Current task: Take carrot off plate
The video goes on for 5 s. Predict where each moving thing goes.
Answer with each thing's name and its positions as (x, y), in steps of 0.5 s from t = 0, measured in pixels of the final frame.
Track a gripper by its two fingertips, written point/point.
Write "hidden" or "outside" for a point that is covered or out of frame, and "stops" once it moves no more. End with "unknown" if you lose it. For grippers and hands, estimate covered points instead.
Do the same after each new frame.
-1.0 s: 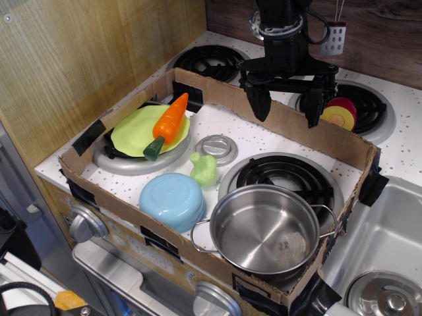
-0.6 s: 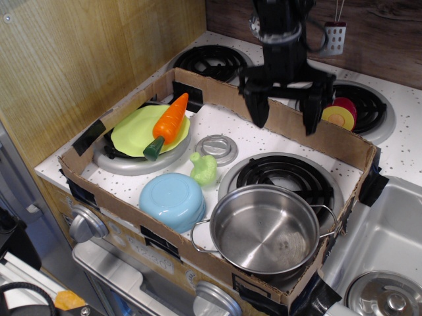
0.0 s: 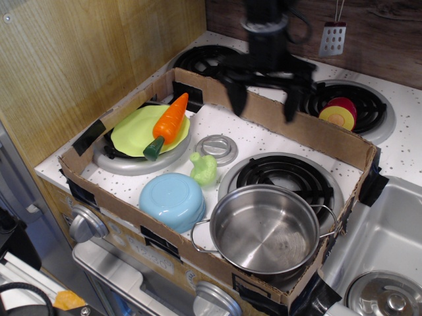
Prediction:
orange toy carrot: (167, 126) (167, 126) (167, 126) (167, 126) (158, 126) (186, 113) (214, 101) (255, 111) (305, 136) (328, 160) (335, 169)
black robot gripper: (238, 115)/(289, 122) (171, 105)/(218, 110) (138, 109)/(183, 114) (138, 126)/(180, 131) (140, 133)/(173, 137) (169, 125)/(202, 122) (199, 117)/(231, 106) (241, 130)/(271, 113) (293, 157)/(318, 134) (322, 183)/(341, 156) (329, 194)/(347, 166)

